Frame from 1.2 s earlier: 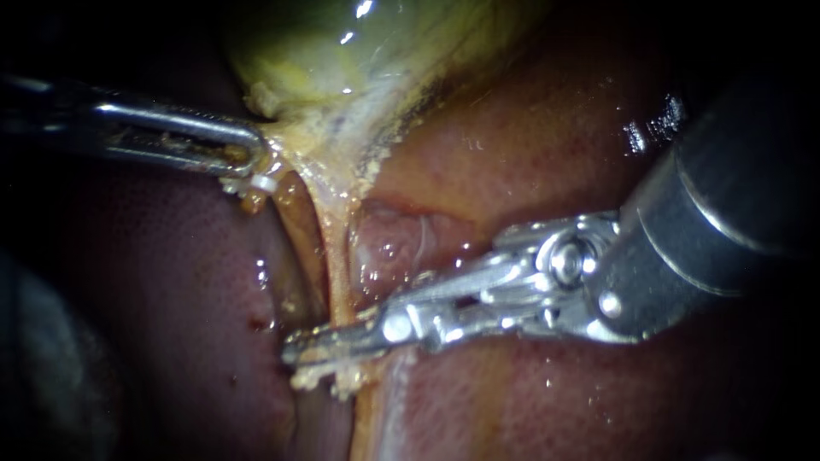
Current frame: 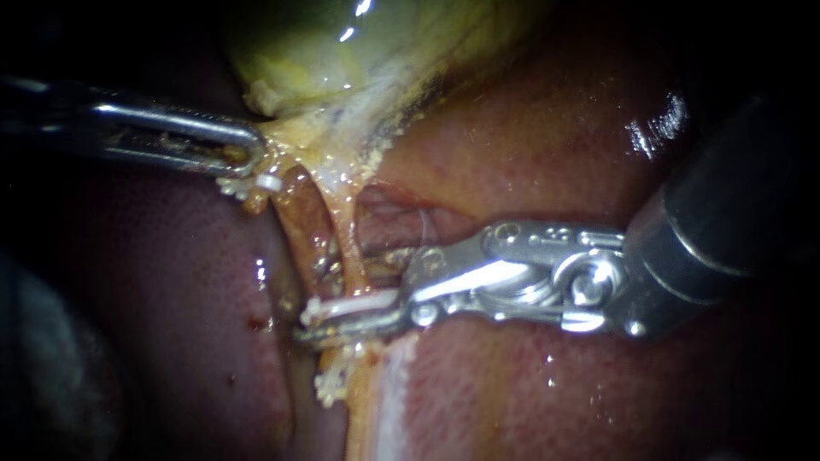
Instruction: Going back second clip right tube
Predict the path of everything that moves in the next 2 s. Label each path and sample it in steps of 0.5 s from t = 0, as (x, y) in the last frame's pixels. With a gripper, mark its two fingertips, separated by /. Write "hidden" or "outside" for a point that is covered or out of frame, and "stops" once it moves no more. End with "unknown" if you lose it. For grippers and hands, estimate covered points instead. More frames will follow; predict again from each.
white surgical clip: (352, 324) (352, 326) (359, 330) (366, 335) (374, 339)
green gallbladder with attached tube: (372, 68) (372, 68) (377, 70) (384, 74) (391, 77)
left gripper: (261, 138)/(251, 168) (260, 138)/(250, 168) (276, 142)/(266, 171) (296, 146)/(287, 174) (316, 150)/(307, 178)
right gripper: (323, 273)/(297, 337) (401, 234)/(390, 319) (439, 225)/(434, 316) (468, 223)/(466, 317) (497, 222)/(497, 318)

